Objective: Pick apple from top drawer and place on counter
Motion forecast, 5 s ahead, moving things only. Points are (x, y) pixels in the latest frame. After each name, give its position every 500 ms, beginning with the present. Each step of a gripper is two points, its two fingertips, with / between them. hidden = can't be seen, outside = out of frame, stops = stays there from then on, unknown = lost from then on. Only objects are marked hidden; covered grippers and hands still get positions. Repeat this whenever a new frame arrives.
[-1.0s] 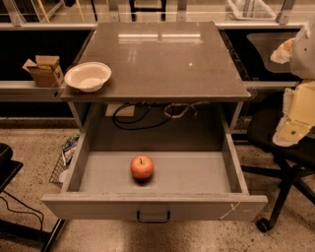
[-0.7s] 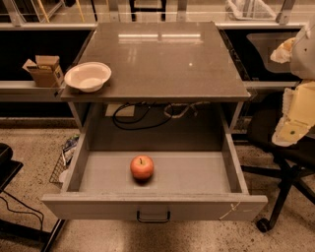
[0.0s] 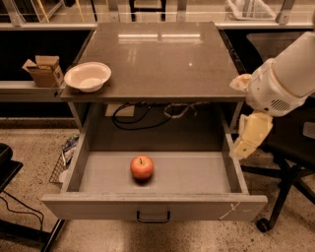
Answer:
red apple: (142, 167) (142, 167) (142, 167) (142, 167) (142, 167) (142, 167) (142, 167) (142, 167) (135, 164) (141, 142) (146, 120)
robot gripper: (235, 156)/(232, 85) (205, 162)/(201, 100) (197, 165)/(193, 104) (190, 164)/(187, 106) (173, 163)/(172, 113) (166, 170)/(165, 122) (158, 181)/(155, 134) (146, 180)/(144, 147) (135, 177)/(133, 150) (140, 155)/(139, 130) (145, 132)/(144, 109)

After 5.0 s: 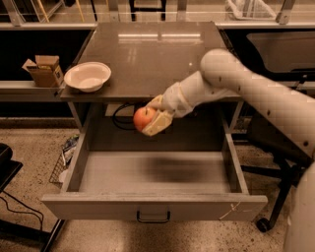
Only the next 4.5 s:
red apple: (146, 120) (153, 102) (160, 84) (167, 60) (171, 52) (168, 53) (165, 56) (164, 58) (164, 58) (168, 55)
robot gripper: (145, 132)/(144, 109) (152, 114)/(152, 92) (159, 95)/(159, 74) (166, 70)/(166, 49) (167, 61)/(166, 44) (161, 60)/(162, 46) (158, 63)/(159, 49) (156, 66)/(158, 52) (156, 66)/(158, 51) (159, 64)/(161, 48)

